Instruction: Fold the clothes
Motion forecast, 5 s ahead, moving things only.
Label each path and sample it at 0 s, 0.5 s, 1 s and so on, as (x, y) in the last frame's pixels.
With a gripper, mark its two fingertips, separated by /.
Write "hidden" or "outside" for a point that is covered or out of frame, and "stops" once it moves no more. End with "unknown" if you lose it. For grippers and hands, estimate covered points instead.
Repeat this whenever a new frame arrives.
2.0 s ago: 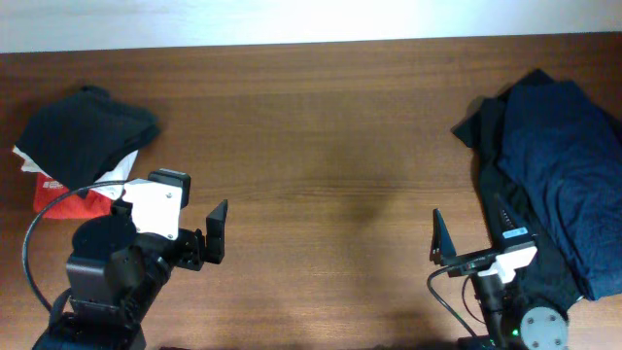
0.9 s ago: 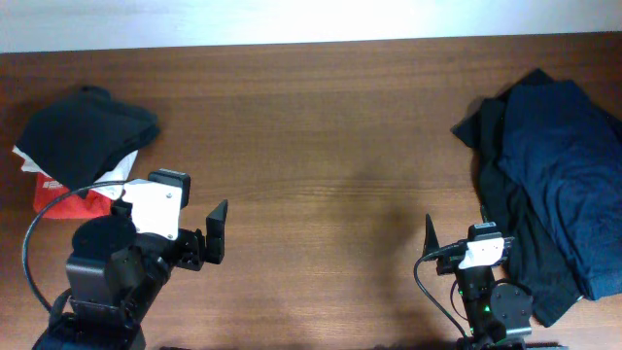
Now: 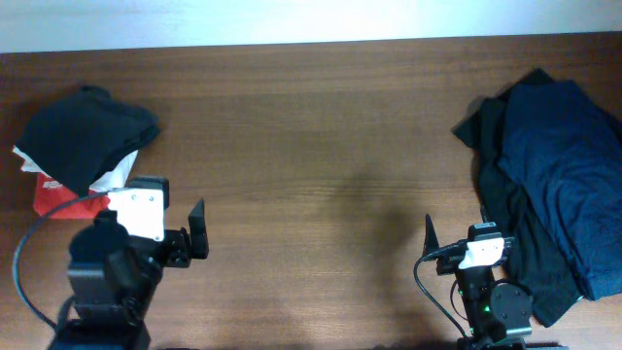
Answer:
robot's left gripper: (135, 199)/(196, 202) (151, 205)/(206, 207) (155, 216)/(209, 218) (163, 220)/(216, 223) stops

